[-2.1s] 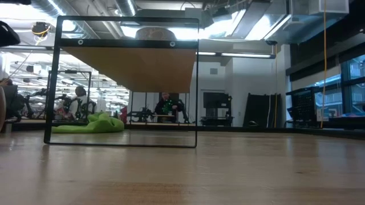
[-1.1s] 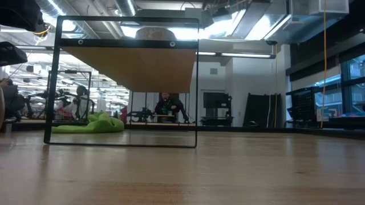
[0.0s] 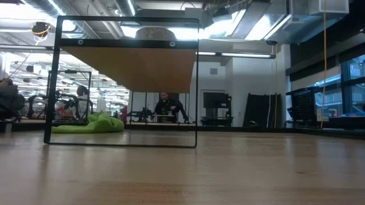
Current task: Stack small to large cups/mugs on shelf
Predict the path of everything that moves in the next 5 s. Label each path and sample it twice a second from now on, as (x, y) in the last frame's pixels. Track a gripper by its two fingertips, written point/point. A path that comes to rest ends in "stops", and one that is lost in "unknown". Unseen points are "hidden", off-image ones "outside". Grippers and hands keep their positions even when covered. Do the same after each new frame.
brown mug with two-hole handle: hidden hidden hidden (132, 24) (136, 24) (141, 29) (146, 37) stops
robot's left gripper: outside outside (131, 4)/(131, 4) (141, 28)/(142, 28) (147, 31)/(147, 31) (148, 30)/(148, 29) (149, 31)/(150, 28) outside outside (79, 0)/outside (73, 17)/(75, 13)
robot's right gripper: outside outside outside outside outside outside outside outside outside outside (198, 6)/(198, 6)

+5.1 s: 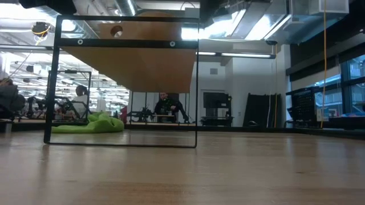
brown mug with two-hole handle: (147, 38) (147, 38) (142, 38) (139, 38) stops
robot's left gripper: (73, 19)/(75, 15) (74, 21)/(76, 17) (75, 22)/(77, 18) (80, 17)/(81, 12) outside outside outside outside outside outside outside
robot's right gripper: (200, 17)/(200, 17) (185, 25)/(185, 25) (173, 23)/(173, 23) (182, 26)/(182, 26) outside outside outside outside outside outside outside

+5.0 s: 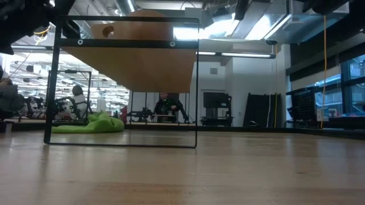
robot's left gripper: outside outside outside outside (85, 2)/outside (86, 5)/outside (86, 6)/outside (89, 21)/(84, 14) (89, 29)/(85, 23) stops
robot's right gripper: outside outside outside outside outside (275, 3)/(275, 3) (282, 10)/(282, 10) (276, 26)/(276, 26) (276, 36)/(276, 37) stops

